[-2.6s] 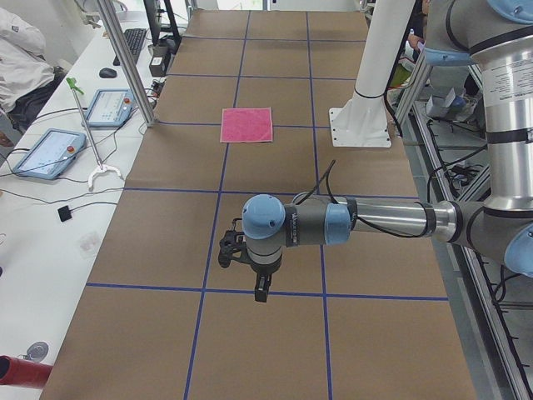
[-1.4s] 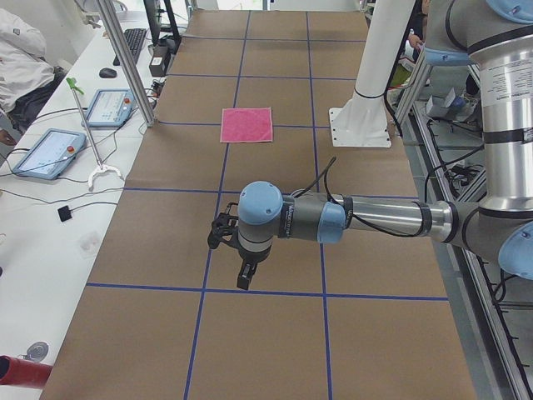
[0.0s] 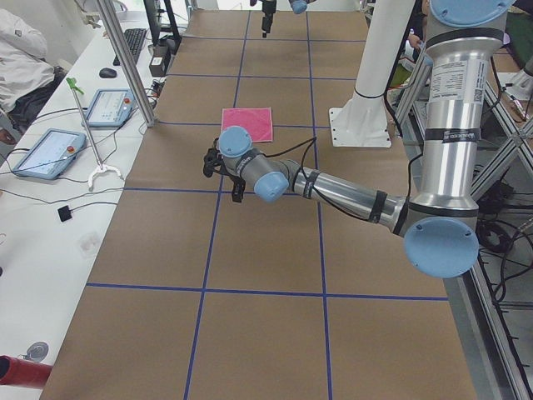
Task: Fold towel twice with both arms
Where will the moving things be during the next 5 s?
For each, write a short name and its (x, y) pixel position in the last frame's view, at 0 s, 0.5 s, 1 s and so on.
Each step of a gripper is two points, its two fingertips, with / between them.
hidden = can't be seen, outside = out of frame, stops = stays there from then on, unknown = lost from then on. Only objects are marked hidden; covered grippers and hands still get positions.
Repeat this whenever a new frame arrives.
robot's left gripper: (240, 198)/(245, 174) (248, 171)/(250, 150) (259, 156)/(257, 136) (264, 142)/(258, 124) (265, 138)/(258, 121) (265, 138)/(258, 121) (265, 139)/(258, 121) (266, 139)/(259, 122) (271, 140)/(264, 123) stops
robot's right gripper: (266, 38)/(269, 34) (262, 57)/(268, 53) (261, 77)/(269, 72) (261, 94)/(272, 88) (261, 103)/(272, 100) (266, 110)/(275, 108) (268, 111)/(273, 110) (269, 109)/(270, 109) (266, 105)/(266, 105) (264, 103)/(264, 103) (260, 100)/(260, 100)

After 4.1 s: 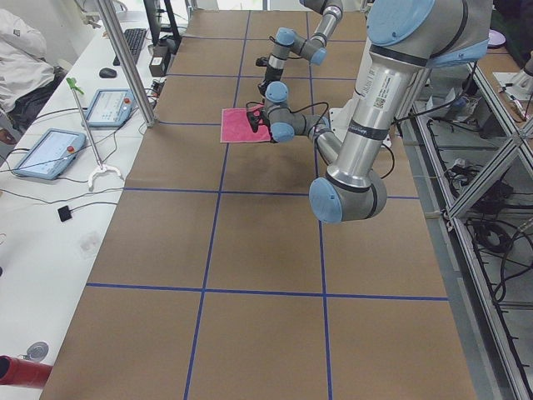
robot's left gripper: (272, 141)/(265, 124) (271, 142)/(262, 126) (270, 139)/(260, 123) (271, 137)/(261, 122) (277, 133)/(267, 118) (281, 130)/(271, 115) (284, 128)/(275, 113) (283, 127)/(274, 112) (275, 128)/(266, 113) (268, 130)/(260, 115) (268, 130)/(260, 117)
robot's right gripper: (265, 104)/(265, 104) (263, 102)/(263, 102) (258, 99)/(258, 99) (254, 96)/(254, 96) (252, 95)/(253, 95) (252, 95)/(252, 95) (251, 94)/(251, 94) (250, 91)/(251, 91) stops

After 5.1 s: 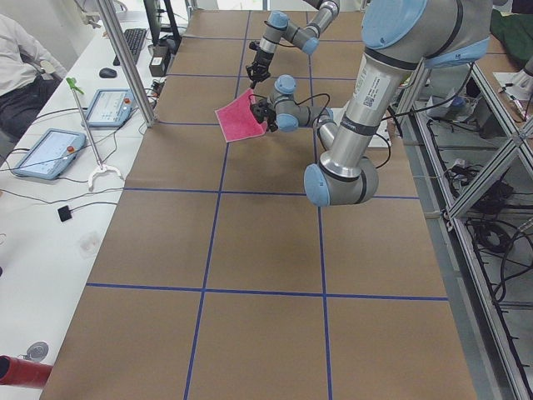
robot's left gripper: (268, 130)/(260, 117) (268, 128)/(260, 115) (268, 129)/(261, 116) (270, 128)/(263, 113) (271, 127)/(263, 111) (272, 126)/(263, 110) (273, 127)/(264, 111) (277, 125)/(271, 108) (279, 120)/(275, 103) (275, 119)/(272, 104) (268, 120)/(265, 108)

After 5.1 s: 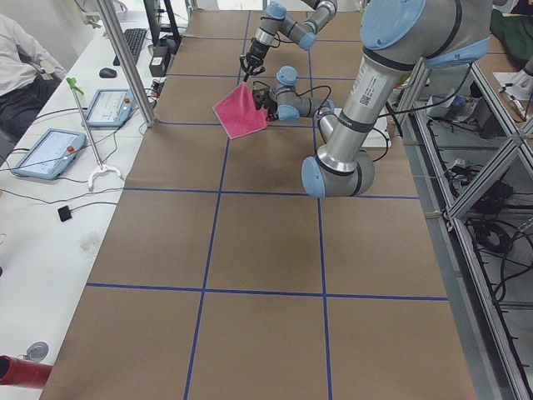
pink towel with grey underside: (241, 112) (241, 112) (241, 112) (241, 112) (244, 113) (246, 114) (247, 116) (249, 118) stops
robot's left gripper: (267, 120)/(265, 109) (266, 119)/(264, 110) (266, 118)/(265, 112) (267, 116)/(266, 112) (267, 113)/(267, 113) (268, 112)/(268, 111) (269, 113)/(269, 113) (264, 116)/(264, 116) (265, 120)/(265, 120) (264, 119)/(264, 119) (258, 119)/(258, 119)
robot's right gripper: (245, 83)/(246, 83) (245, 83)/(246, 83) (245, 83)/(246, 83) (245, 83)/(246, 83) (246, 83)/(246, 83) (248, 84)/(248, 84) (263, 92)/(263, 92) (269, 93)/(269, 93) stops

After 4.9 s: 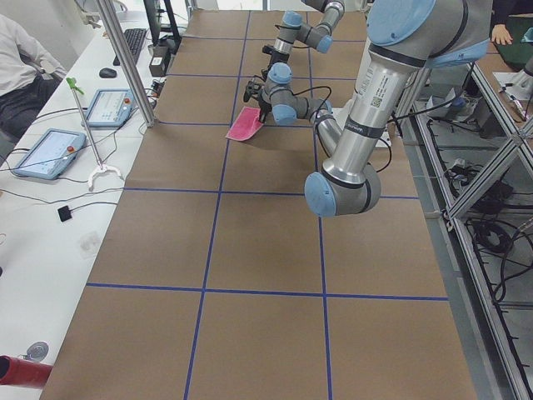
robot's left gripper: (260, 119)/(260, 119) (252, 116)/(252, 115) (244, 119)/(244, 118) (240, 122)/(240, 122) (237, 121)/(237, 121) (233, 122)/(233, 122) (229, 123)/(230, 121) (223, 123)/(226, 108) (227, 125)/(230, 108) (236, 140)/(237, 122) (239, 144)/(236, 125)
robot's right gripper: (269, 94)/(269, 94) (266, 94)/(266, 94) (263, 95)/(263, 95) (259, 96)/(259, 96) (255, 98)/(255, 98) (253, 99)/(253, 99) (249, 98)/(254, 99) (241, 91)/(255, 92) (241, 85)/(254, 83) (247, 77)/(255, 70) (249, 66)/(254, 58)

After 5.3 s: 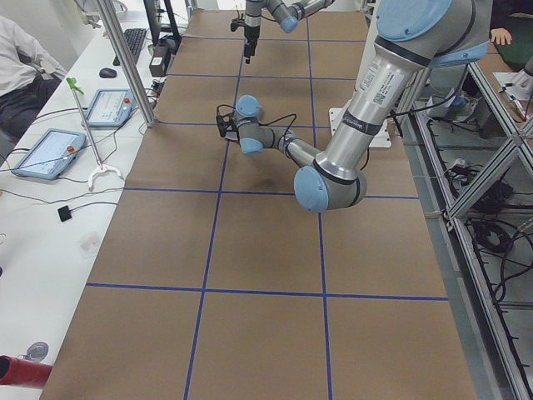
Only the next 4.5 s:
robot's left gripper: (240, 143)/(235, 125) (243, 142)/(239, 129) (246, 145)/(242, 132) stops

